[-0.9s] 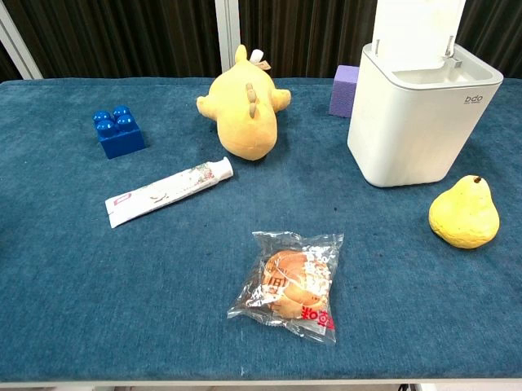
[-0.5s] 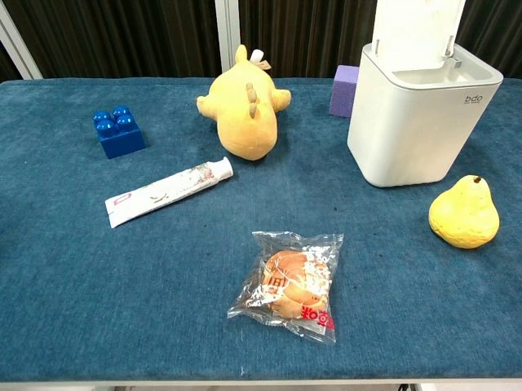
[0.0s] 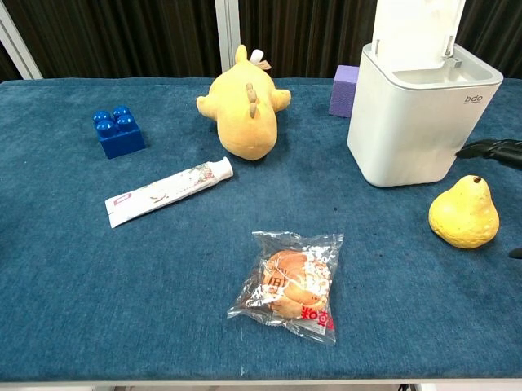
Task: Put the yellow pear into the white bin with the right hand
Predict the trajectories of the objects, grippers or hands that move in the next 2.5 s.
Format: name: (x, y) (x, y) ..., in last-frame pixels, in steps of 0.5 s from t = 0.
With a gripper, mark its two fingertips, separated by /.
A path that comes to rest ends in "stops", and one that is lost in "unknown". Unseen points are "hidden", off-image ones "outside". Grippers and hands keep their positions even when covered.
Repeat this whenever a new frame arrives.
yellow pear: (465, 214) (464, 216) (497, 155) (492, 48) (439, 78) hidden
black gripper: (457, 155)/(509, 254) (448, 191)/(478, 250) (481, 130)/(508, 194) (478, 25)/(498, 87) (461, 1)/(486, 80) outside

